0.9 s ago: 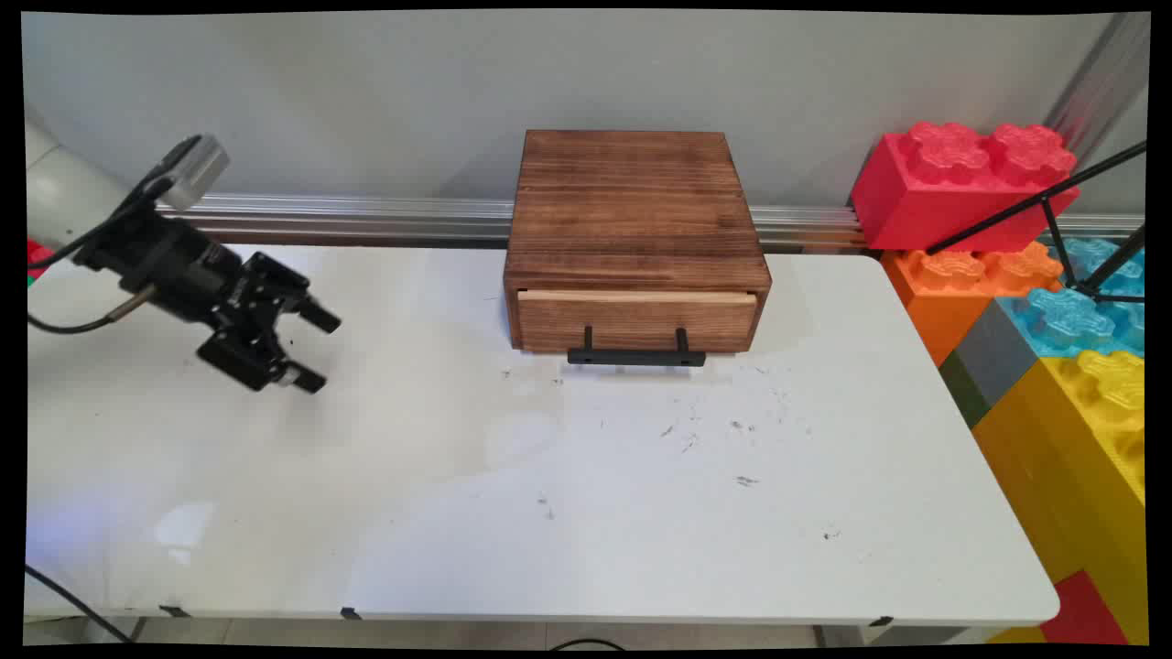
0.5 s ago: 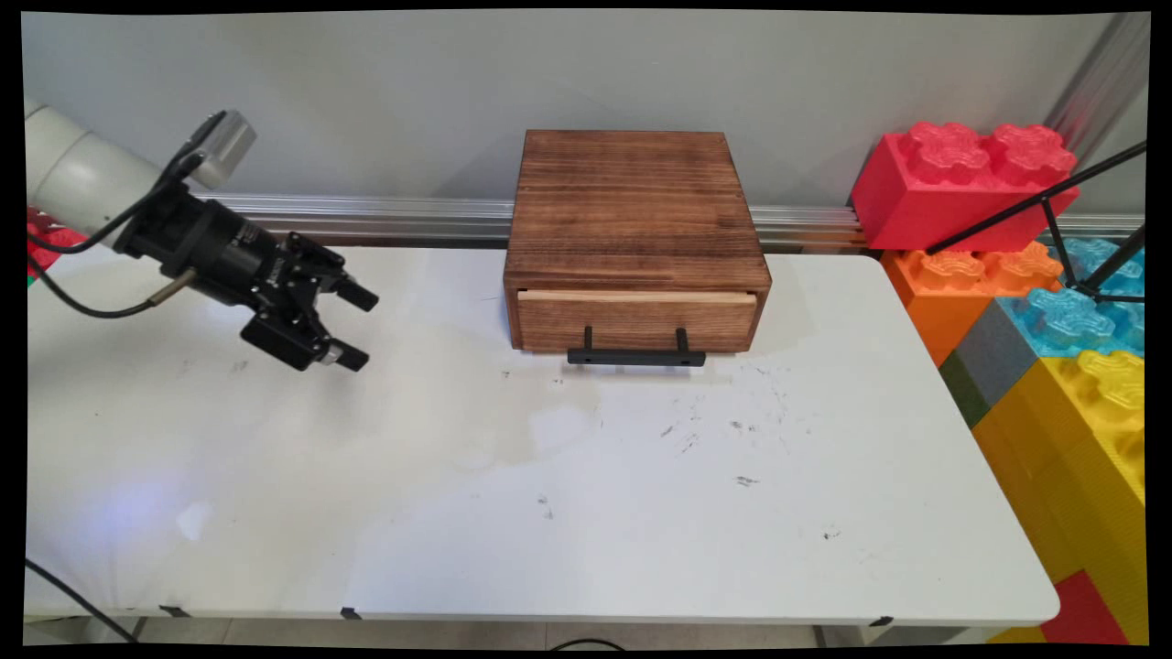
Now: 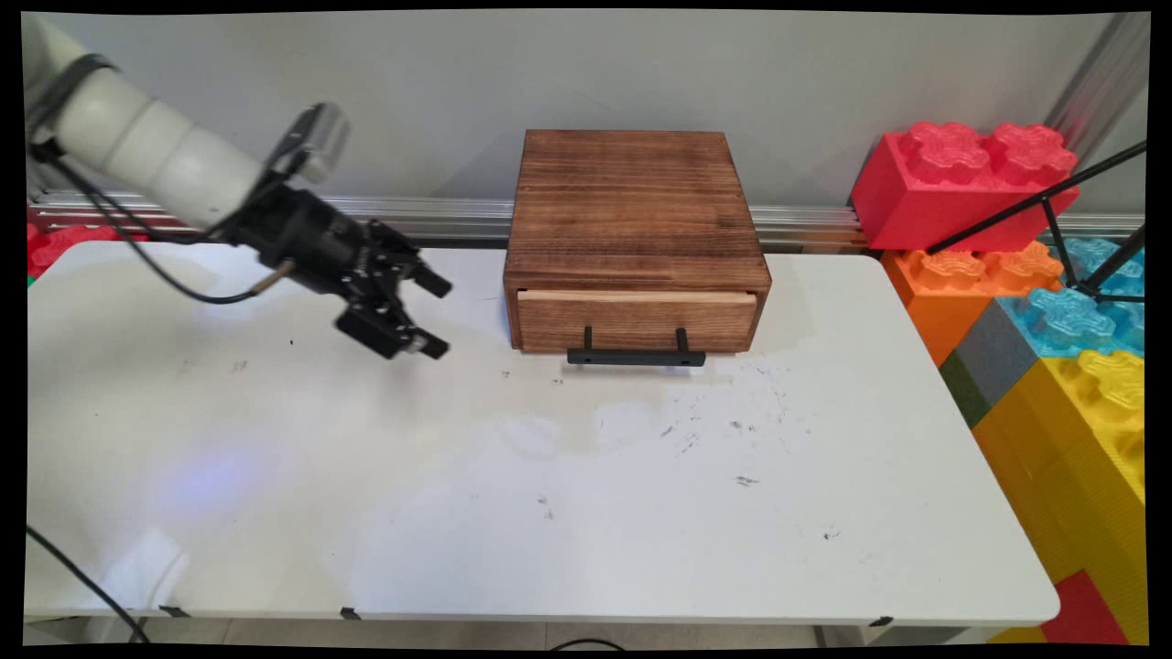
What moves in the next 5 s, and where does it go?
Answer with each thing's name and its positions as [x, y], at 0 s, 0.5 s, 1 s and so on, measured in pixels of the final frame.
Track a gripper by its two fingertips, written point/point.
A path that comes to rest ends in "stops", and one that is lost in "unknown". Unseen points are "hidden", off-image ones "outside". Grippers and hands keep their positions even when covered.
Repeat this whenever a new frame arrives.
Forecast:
black robot gripper: [445, 350]/[449, 291] [525, 352]/[517, 291] [586, 357]/[572, 297] [610, 368]/[597, 308] [615, 378]/[603, 317] [621, 388]/[610, 325] [626, 396]/[615, 332] [630, 402]/[619, 337] [634, 408]/[623, 342] [637, 414]/[625, 348] [640, 423]/[627, 357]

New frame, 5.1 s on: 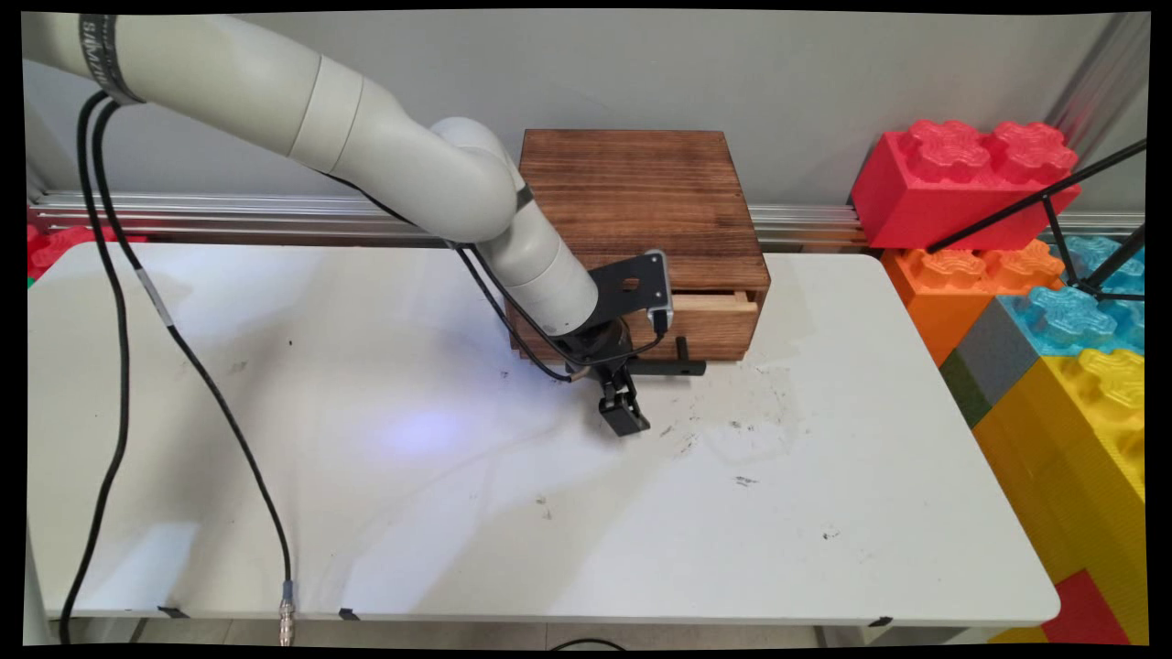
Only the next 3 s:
wooden drawer with black handle: [634, 280] [636, 298] [639, 318] [641, 338] [644, 358] [647, 375] [648, 386]
blue snack packet: hidden [643, 298] [644, 313] [645, 334] [646, 354] [647, 369] [648, 381]
black robot gripper: [641, 427]/[628, 361] [640, 450]/[627, 380] [640, 478]/[627, 405] [642, 510]/[628, 432] [643, 539]/[628, 458] [644, 565]/[627, 482] [646, 584]/[628, 498]

